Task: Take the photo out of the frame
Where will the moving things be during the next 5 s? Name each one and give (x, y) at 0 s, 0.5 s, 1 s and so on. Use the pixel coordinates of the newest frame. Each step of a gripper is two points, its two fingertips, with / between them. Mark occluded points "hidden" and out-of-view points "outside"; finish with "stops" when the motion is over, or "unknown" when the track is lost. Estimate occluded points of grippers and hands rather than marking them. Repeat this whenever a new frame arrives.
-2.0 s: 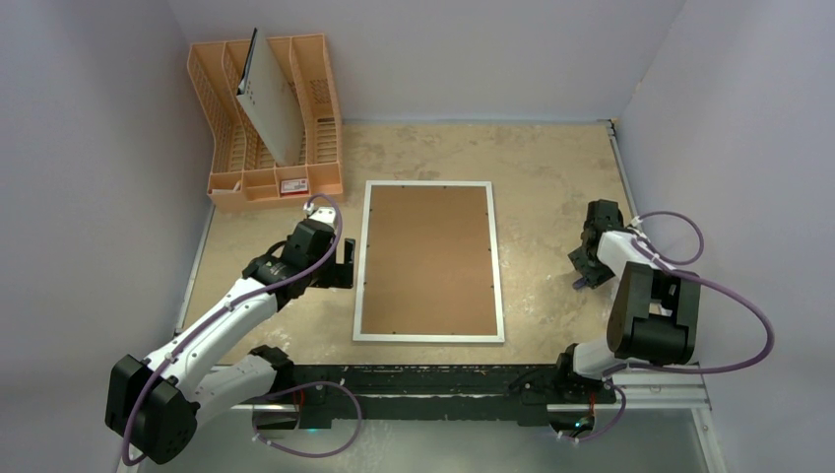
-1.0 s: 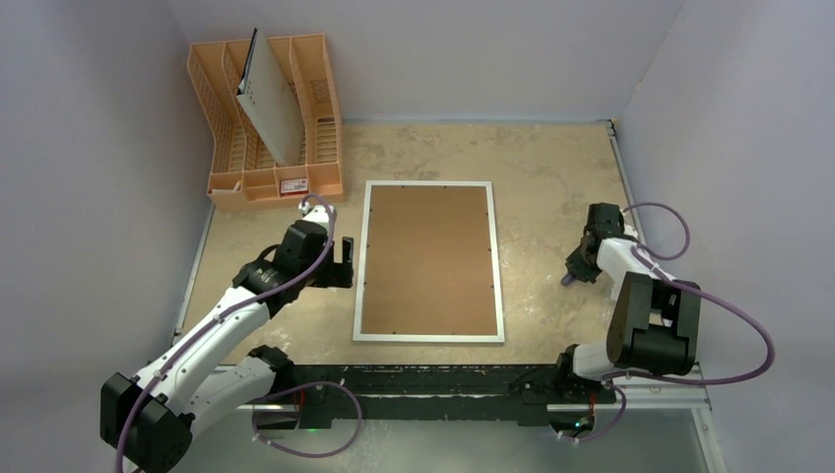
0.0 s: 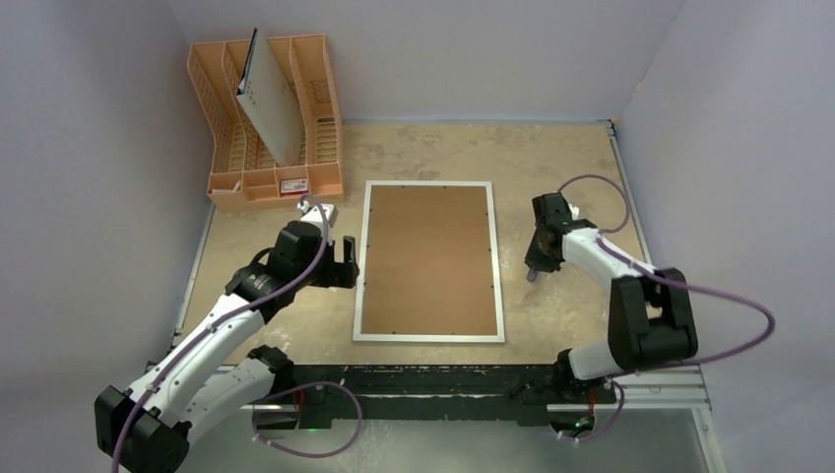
screwdriver with blue and red handle: (536, 259) (482, 221) (456, 248) (437, 275) (420, 298) (414, 307) (414, 307) (414, 307) (415, 300) (417, 281) (409, 264)
robot's left gripper: (322, 265)/(358, 270) (339, 255)/(371, 266) (380, 238)/(398, 266) (396, 233)/(397, 282) (396, 257)/(388, 305) (397, 274)/(387, 308) (396, 288)/(394, 294) (394, 292)/(393, 294) (391, 294)/(391, 297) (396, 274)/(396, 276) (390, 270)/(391, 271)
robot's right gripper: (533, 264)/(538, 266) (482, 235)/(485, 234) (461, 265)/(462, 262) (447, 294)/(447, 290) (431, 317)/(430, 313) (427, 321)/(426, 316) (426, 319)/(426, 315) (425, 318)/(424, 313) (423, 305)/(429, 285) (443, 242)/(473, 229) (465, 236)/(487, 233)

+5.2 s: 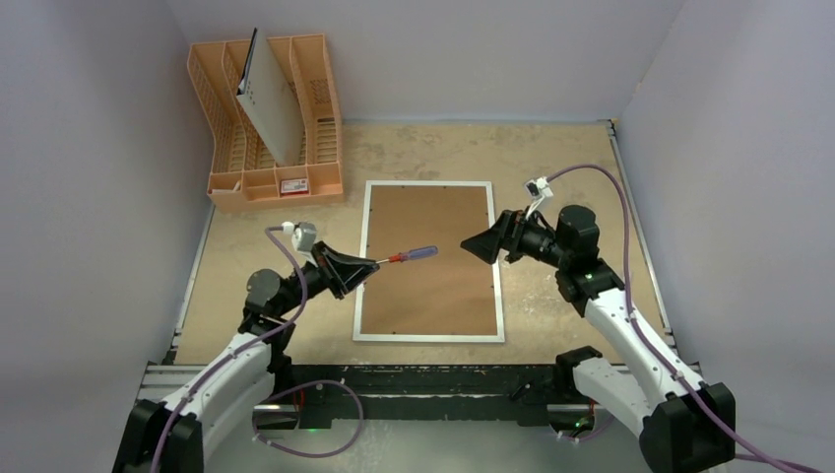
screwdriver with blue and red handle: (401, 257) (400, 256) (406, 262) (413, 267) (416, 263) (416, 263) (416, 263) (416, 263) (416, 264) (416, 265) (423, 256)
robot's left gripper: (377, 262)/(377, 263) (373, 261)/(373, 262) (376, 266)/(376, 267) (383, 269)/(383, 270) (388, 268)/(388, 268) (388, 266)/(388, 267) (388, 267)/(388, 267) (389, 267)/(389, 268) (389, 267)/(389, 268) (389, 266)/(389, 270) (361, 250)/(378, 256)
robot's right gripper: (463, 241)/(483, 236) (459, 250)/(473, 240) (450, 259)/(457, 245) (436, 262)/(440, 250) (425, 263)/(425, 254) (420, 264)/(420, 259) (417, 264)/(417, 260) (416, 264)/(417, 257) (418, 263)/(418, 259) (418, 264)/(418, 261) (429, 254)/(432, 252)

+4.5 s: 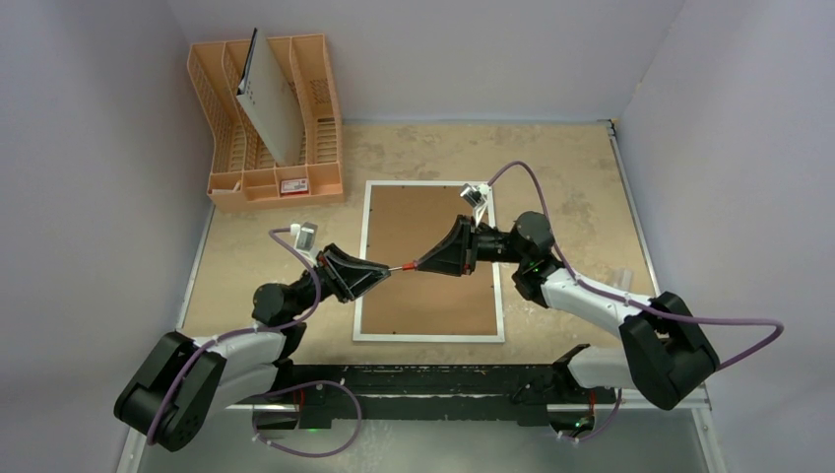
screwdriver with blue and red handle: (416, 265) (423, 256) (429, 252) (430, 254) (431, 258) (426, 265) (422, 276) (418, 280) (413, 280) stops
robot's left gripper: (389, 266)/(389, 270) (362, 249)/(378, 256) (344, 292)/(370, 291) (352, 305)/(371, 305) (370, 315)/(376, 316) (378, 316)/(383, 317) stops
robot's right gripper: (418, 264)/(418, 261) (429, 254)/(432, 252) (430, 250)/(434, 250) (431, 252)/(435, 252) (431, 255)/(436, 255) (426, 264)/(431, 264) (424, 275)/(428, 275) (418, 278)/(422, 278) (414, 278)/(418, 278) stops

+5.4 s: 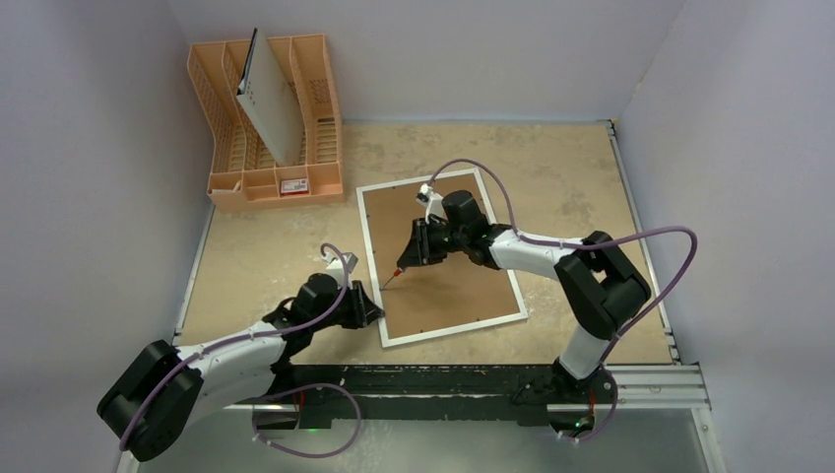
screwdriver with blue and red handle: (402, 268) (393, 268) (384, 270) (385, 274) (410, 270) (421, 273) (414, 281) (411, 284) (411, 285) (412, 289) (413, 293)
robot's left gripper: (377, 312)/(382, 312) (377, 311)/(381, 311) (376, 311)/(380, 311) (375, 310)/(380, 311) (368, 307)/(377, 309) (382, 280)/(393, 290) (402, 283)/(409, 298) (400, 293)/(404, 302) (405, 290)/(407, 294) (405, 296)/(405, 298) (404, 298)/(405, 300)
robot's right gripper: (398, 264)/(402, 263) (383, 265)/(389, 263) (374, 273)/(380, 271) (379, 277)/(386, 275) (403, 260)/(409, 259) (415, 271)/(419, 269) (411, 278)/(414, 275) (409, 280)/(412, 277) (409, 281)/(411, 278) (409, 291)/(415, 282) (410, 294)/(413, 288)

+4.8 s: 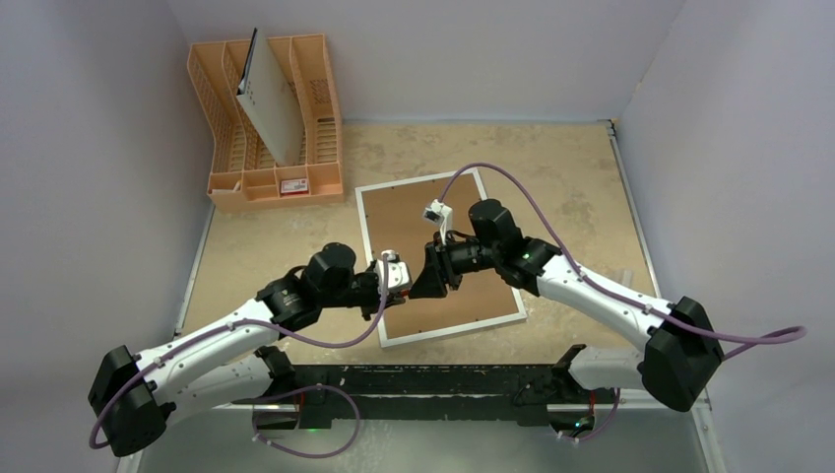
screwdriver with blue and red handle: (412, 294) (414, 293) (414, 293) (413, 293) (415, 286) (430, 267) (444, 256) (447, 256) (447, 251) (443, 247) (429, 252)
white picture frame with brown backing: (434, 255) (434, 255) (434, 255) (434, 255) (434, 255) (434, 255) (434, 255) (434, 255) (437, 257) (443, 263) (445, 270)
robot's left gripper: (405, 297)/(406, 299) (402, 298)/(402, 300) (401, 296)/(402, 298) (401, 295)/(402, 298) (389, 268)/(403, 297) (343, 259)/(379, 267) (358, 270)/(385, 268) (361, 268)/(378, 267) (372, 265)/(379, 266) (378, 270)/(384, 271) (378, 274)/(384, 275)
robot's right gripper: (409, 294)/(414, 286) (410, 292)/(412, 289) (409, 291)/(412, 288) (409, 293)/(412, 289) (411, 288)/(414, 286) (435, 264)/(439, 263) (446, 254)/(450, 253) (449, 255)/(453, 254) (452, 249)/(456, 248) (443, 246)/(447, 245) (430, 252)/(433, 252)

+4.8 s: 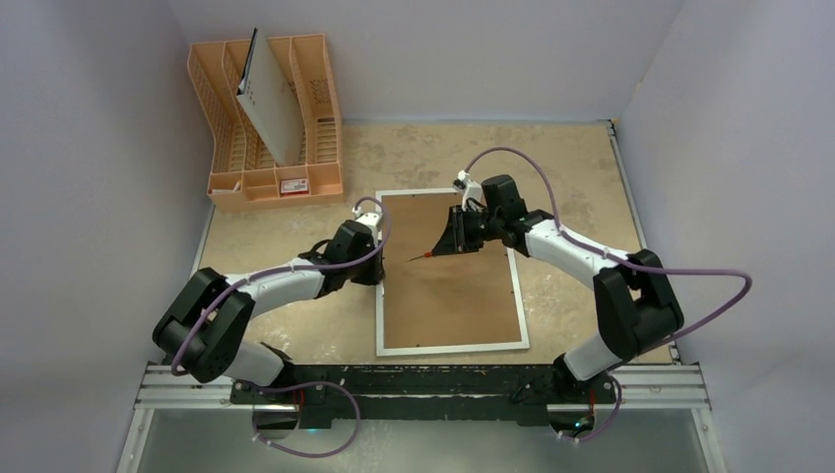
screwdriver with blue and red handle: (433, 252) (421, 251) (418, 253) (414, 252) (412, 251) (410, 249) (403, 244) (396, 240) (389, 241) stops
robot's right gripper: (434, 251)/(438, 251) (423, 250)/(426, 249) (420, 253)/(422, 252) (417, 251)/(419, 250) (415, 250)/(417, 249) (413, 250)/(415, 248) (406, 246)/(408, 244) (392, 239)/(395, 236) (382, 238)/(386, 236) stops

